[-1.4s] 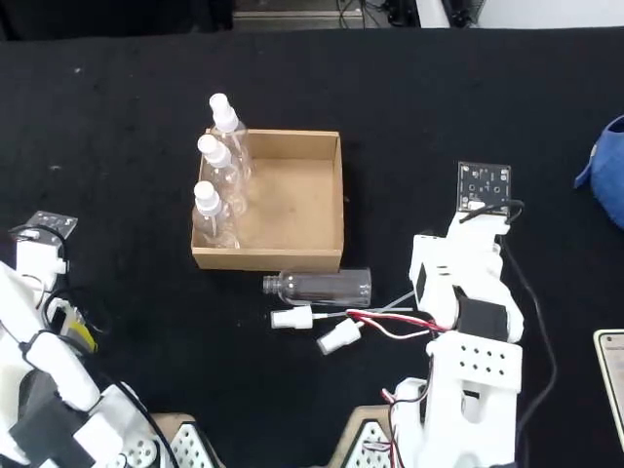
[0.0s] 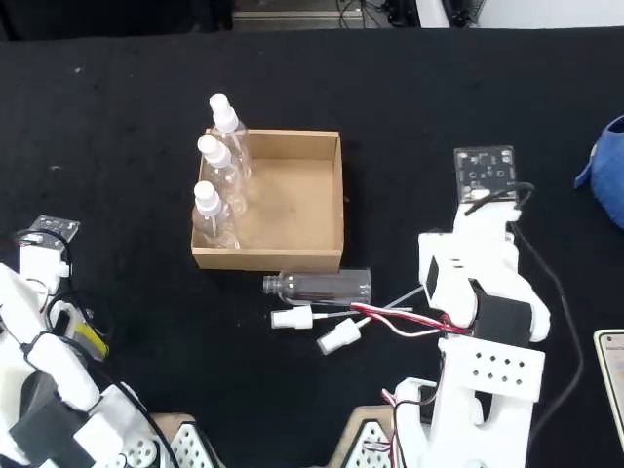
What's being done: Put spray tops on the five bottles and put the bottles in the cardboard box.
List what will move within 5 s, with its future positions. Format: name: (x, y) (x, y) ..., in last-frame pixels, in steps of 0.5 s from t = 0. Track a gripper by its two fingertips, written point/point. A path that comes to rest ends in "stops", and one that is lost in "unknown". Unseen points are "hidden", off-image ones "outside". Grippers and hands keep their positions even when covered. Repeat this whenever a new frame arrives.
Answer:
clear plastic bottle: (62, 331) (78, 324) (94, 317) (110, 310) (122, 307) (127, 305) (127, 305) (127, 305) (127, 305) (127, 305) (119, 308)
left gripper: (66, 353)/(105, 353) (75, 330)/(114, 327) (84, 306)/(124, 302) (93, 283)/(133, 276) (103, 284)/(147, 277) (107, 285)/(152, 278) (107, 286)/(152, 278) (107, 287)/(151, 279) (107, 287)/(151, 279) (107, 287)/(151, 279) (99, 288)/(142, 280)
right gripper: (431, 252)/(458, 250) (398, 280)/(421, 269) (365, 308)/(384, 288) (331, 336)/(347, 307) (325, 343)/(340, 313) (324, 351)/(338, 318) (330, 351)/(341, 319) (336, 351)/(343, 320) (338, 350)/(344, 322) (340, 349)/(345, 325) (340, 323)/(351, 303)

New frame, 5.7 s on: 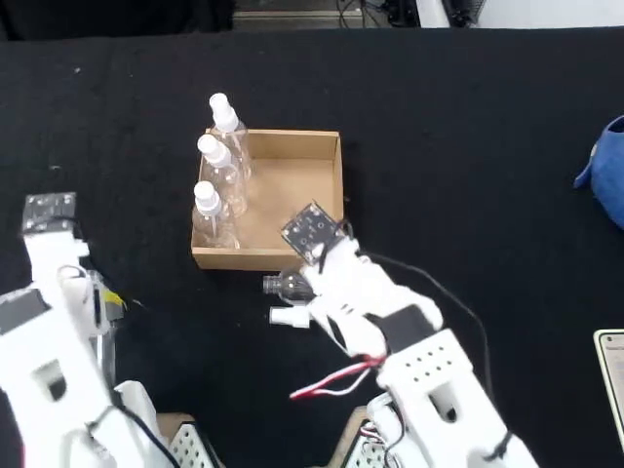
clear plastic bottle: (96, 333) (60, 336) (68, 342) (75, 347) (79, 351) (58, 341) (49, 281) (57, 193) (223, 202) (274, 203) (313, 238)
white spray top with tube: hidden hidden hidden hidden hidden hidden hidden (407, 170) (466, 142) (509, 168) (500, 167)
left gripper: (83, 308)/(126, 305) (64, 337)/(103, 337) (63, 354)/(100, 353) (61, 370)/(97, 368) (59, 372)/(95, 376) (36, 362)/(73, 367) (25, 299)/(75, 301) (31, 203)/(102, 202) (191, 198)/(263, 230) (258, 189)/(317, 221) (299, 219)/(352, 258)
right gripper: (337, 316)/(355, 300) (334, 316)/(352, 298) (334, 316)/(352, 298) (334, 316)/(352, 298) (334, 316)/(352, 298) (327, 296)/(351, 280) (343, 236)/(382, 225) (379, 159)/(435, 154) (432, 127)/(497, 135) (474, 149)/(531, 138) (467, 148)/(529, 152)

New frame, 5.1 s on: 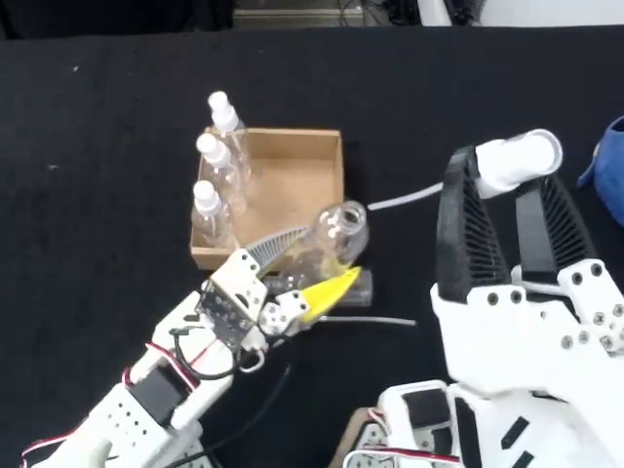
clear plastic bottle: (324, 248) (324, 248) (324, 248) (324, 248) (324, 248) (329, 248) (332, 248) (338, 240) (351, 221) (364, 201) (361, 183)
white spray top with tube: (497, 167) (455, 159) (406, 165) (356, 179) (351, 208) (357, 206) (357, 205) (358, 201) (372, 182) (386, 162) (382, 145)
left gripper: (310, 227)/(361, 268) (309, 227)/(360, 268) (309, 227)/(360, 268) (310, 227)/(360, 268) (309, 227)/(360, 268) (313, 230)/(362, 271) (314, 233)/(361, 274) (312, 241)/(356, 280) (309, 253)/(347, 288) (307, 265)/(338, 297) (285, 257)/(315, 284)
right gripper: (465, 148)/(528, 156) (423, 140)/(485, 141) (377, 151)/(431, 144) (331, 177)/(377, 158) (336, 271)/(397, 219) (317, 256)/(376, 216) (309, 244)/(372, 213) (313, 234)/(374, 206) (326, 212)/(386, 187) (339, 190)/(398, 168) (337, 171)/(394, 152)

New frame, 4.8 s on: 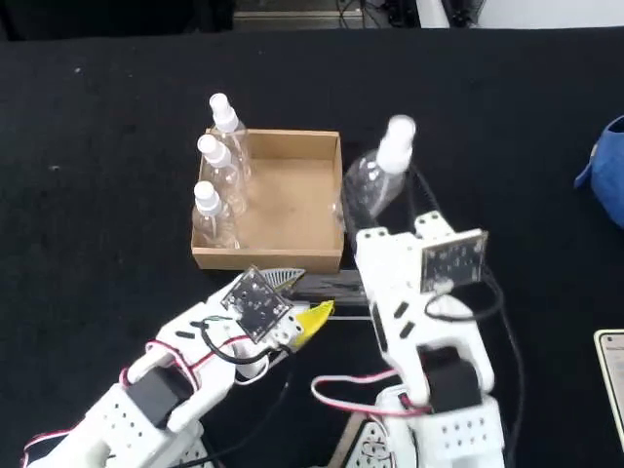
clear plastic bottle: (371, 190) (350, 175) (329, 161) (313, 150) (313, 153) (312, 157) stops
white spray top with tube: (393, 152) (369, 136) (345, 120) (324, 108) (318, 113) (312, 118) (308, 120) stops
left gripper: (305, 271)/(333, 301) (262, 241)/(294, 264) (218, 211)/(255, 227) (175, 188)/(215, 198) (134, 195)/(172, 196) (93, 201)/(128, 194) (76, 204)/(111, 193) stops
right gripper: (346, 178)/(405, 158) (327, 163)/(381, 144) (307, 147)/(357, 131) (291, 136)/(338, 120) (290, 140)/(334, 123) (288, 145)/(331, 126) (287, 147)/(328, 126) stops

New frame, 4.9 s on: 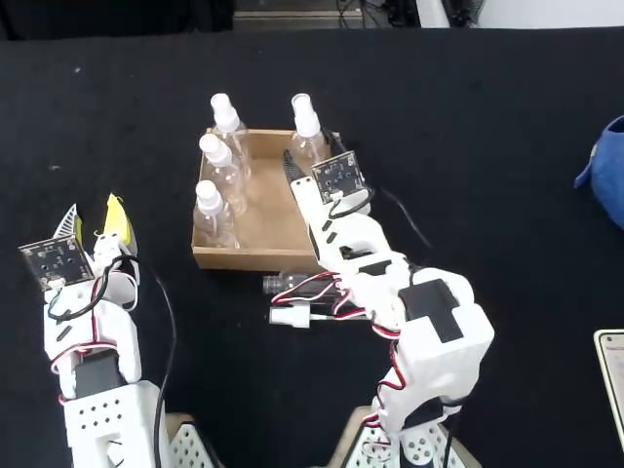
white spray top with tube: (306, 123) (306, 123) (306, 123) (321, 117) (309, 119) (304, 118) (307, 118) stops
right gripper: (286, 149)/(324, 128) (286, 149)/(324, 128) (286, 149)/(324, 128) (293, 146)/(337, 125) (285, 149)/(327, 127) (282, 148)/(324, 125) (286, 146)/(329, 122) (287, 148)/(329, 124) (287, 147)/(330, 124) (287, 147)/(330, 124) (288, 146)/(340, 121)

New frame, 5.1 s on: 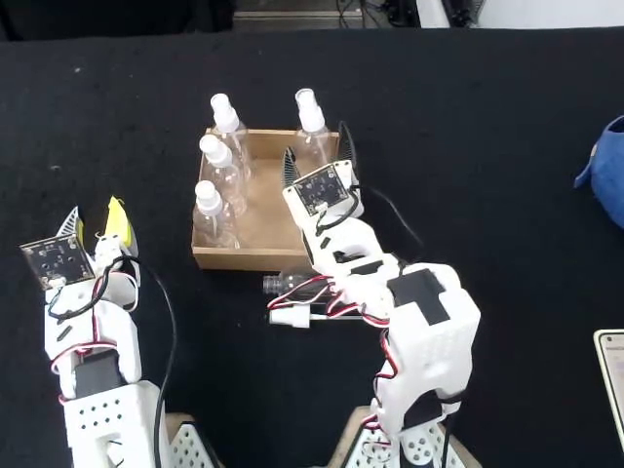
clear plastic bottle: (320, 287) (320, 287) (320, 287) (320, 287) (320, 287) (320, 287) (320, 287) (320, 287) (317, 299) (315, 303) (315, 304)
white spray top with tube: (312, 317) (312, 317) (312, 317) (312, 317) (312, 317) (312, 317) (312, 317) (312, 317) (309, 329) (303, 343) (302, 346)
left gripper: (78, 206)/(113, 196) (78, 206)/(113, 196) (78, 206)/(113, 196) (78, 206)/(113, 196) (79, 206)/(114, 196) (83, 206)/(118, 197) (91, 208)/(126, 200) stops
right gripper: (289, 146)/(342, 121) (284, 148)/(338, 122) (286, 151)/(340, 125) (293, 160)/(349, 132) (305, 167)/(363, 139) (334, 176)/(394, 147) (378, 224)/(435, 203) (375, 252)/(429, 239) (359, 291)/(409, 273) (356, 296)/(403, 269) (328, 324)/(363, 285)

